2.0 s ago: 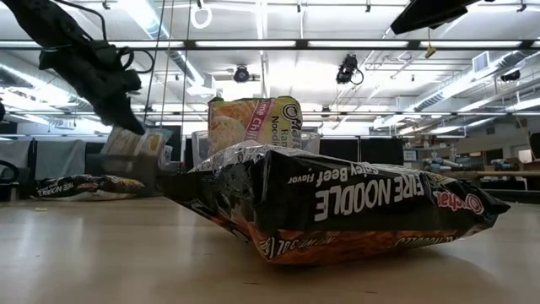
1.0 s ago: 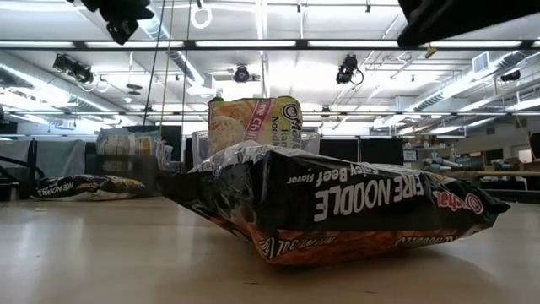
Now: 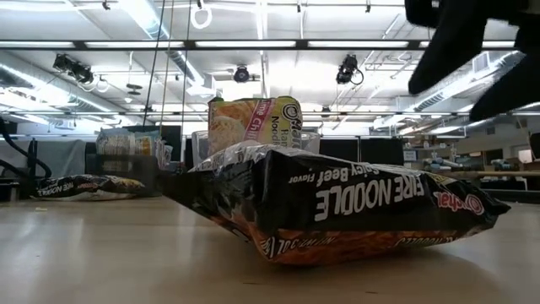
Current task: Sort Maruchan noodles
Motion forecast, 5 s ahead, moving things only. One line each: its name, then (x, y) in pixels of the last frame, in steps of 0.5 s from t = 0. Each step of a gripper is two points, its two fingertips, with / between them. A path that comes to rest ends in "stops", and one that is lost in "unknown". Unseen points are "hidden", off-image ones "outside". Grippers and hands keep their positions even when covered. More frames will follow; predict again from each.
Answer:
black Fire Noodle packet: (331, 204) (331, 206) (329, 212) (356, 211) (403, 208) (445, 196) (449, 142) (351, 102) (295, 116) (287, 144) (288, 154)
robot's left gripper: outside outside (229, 142)/(200, 167) (262, 169)/(236, 208) (332, 148)/(310, 193) (375, 165)/(369, 187) (431, 11)/(431, 10) (337, 16)/(337, 15) (285, 98)/(285, 98) (288, 127)/(288, 126) (286, 138)/(286, 138)
robot's right gripper: (470, 115)/(414, 91) (528, 110)/(448, 86) outside/(478, 91) outside/(475, 95) (537, 105)/(467, 91) outside/(496, 46) outside outside outside/(536, 108) (516, 130)/(481, 124) (482, 127)/(457, 120)

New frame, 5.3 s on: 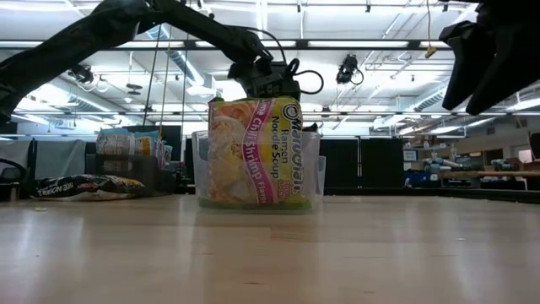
robot's left gripper: (288, 138)/(288, 137) (284, 135)/(285, 135) (285, 141)/(285, 140) (284, 141)/(285, 134) (283, 94)/(284, 84) (289, 1)/outside outside outside outside outside outside
robot's right gripper: (471, 115)/(448, 110) (472, 92)/(449, 91) (476, 87)/(452, 88) (485, 70)/(452, 74) outside/(531, 74) outside outside outside outside outside outside

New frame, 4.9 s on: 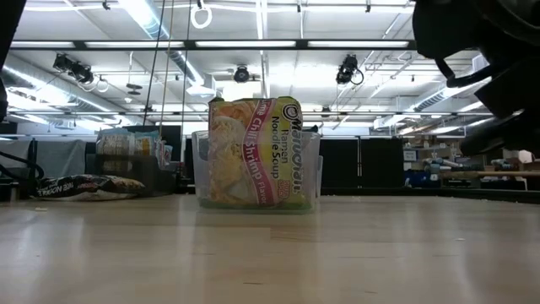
black Fire Noodle packet: hidden hidden hidden (461, 136) (326, 100) (293, 121) (285, 157) stops
robot's left gripper: outside outside outside outside outside outside outside outside outside outside (140, 77)/(143, 71)
robot's right gripper: outside outside outside (451, 96)/(451, 96) (319, 61)/(319, 61) (296, 113)/(296, 113) (295, 135)/(295, 135) (293, 144)/(293, 143) (295, 145)/(296, 144) (292, 130)/(294, 129) (311, 48)/(313, 50)

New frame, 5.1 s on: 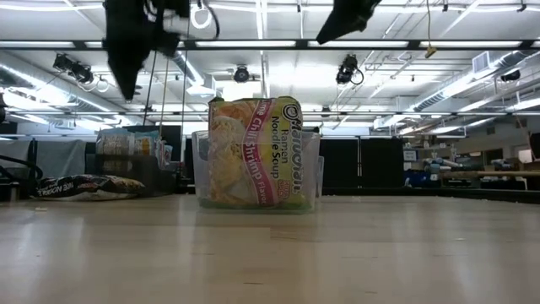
black Fire Noodle packet: (88, 187) (88, 187) (84, 186) (105, 163) (168, 112) (260, 93) (285, 138) (286, 148) (287, 157) stops
robot's left gripper: (132, 101)/(134, 98) (118, 169)/(124, 177) (102, 181)/(108, 193) (82, 182)/(82, 183) (162, 85)/(162, 85) (265, 67)/(265, 67) (282, 111)/(282, 111) (277, 121)/(278, 121) (239, 70)/(241, 63) outside outside
robot's right gripper: (317, 41)/(318, 43) (344, 50)/(345, 50) (344, 51)/(345, 52) (344, 52)/(345, 52) (362, 65)/(362, 65) (395, 92)/(395, 92) (406, 93)/(406, 94) (370, 89)/(371, 89) (342, 110)/(343, 109) (338, 80)/(339, 80) (368, 24)/(367, 27)

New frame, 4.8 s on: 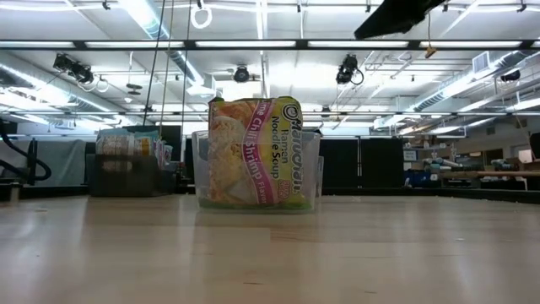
black Fire Noodle packet: hidden hidden hidden hidden hidden hidden hidden (174, 17) (208, 52) (264, 109) (289, 140)
robot's left gripper: outside outside outside outside outside outside outside outside outside (287, 72)/(288, 72) (289, 121)/(289, 121)
robot's right gripper: (354, 38)/(355, 39) (389, 9)/(386, 14) (412, 15)/(407, 20) (414, 27)/(408, 31) (414, 27)/(409, 31) (415, 28)/(410, 32) (416, 21)/(410, 25) outside (412, 11)/(408, 16) (406, 27)/(405, 31) (409, 36)/(409, 40)

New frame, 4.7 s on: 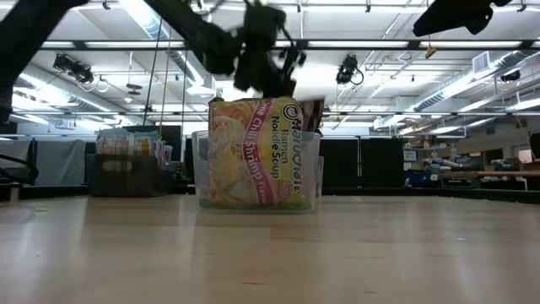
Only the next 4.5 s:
black Fire Noodle packet: (287, 133) (291, 145) (301, 155) (315, 163) stops
clear plastic bin: (284, 177) (286, 177) (295, 177) (310, 177) stops
robot's left gripper: (290, 97)/(290, 97) (292, 117)/(292, 117) (299, 126)/(299, 124) (327, 105)/(328, 94) (311, 82)/(318, 73) (260, 126)/(267, 122) (280, 146)/(283, 142) (279, 156)/(284, 156) stops
robot's right gripper: (415, 29)/(415, 34) (397, 45)/(399, 47) (391, 61)/(392, 63) (378, 74)/(382, 74) (342, 77)/(347, 79) (318, 111)/(324, 112) (328, 97)/(333, 101) (331, 98)/(336, 103) stops

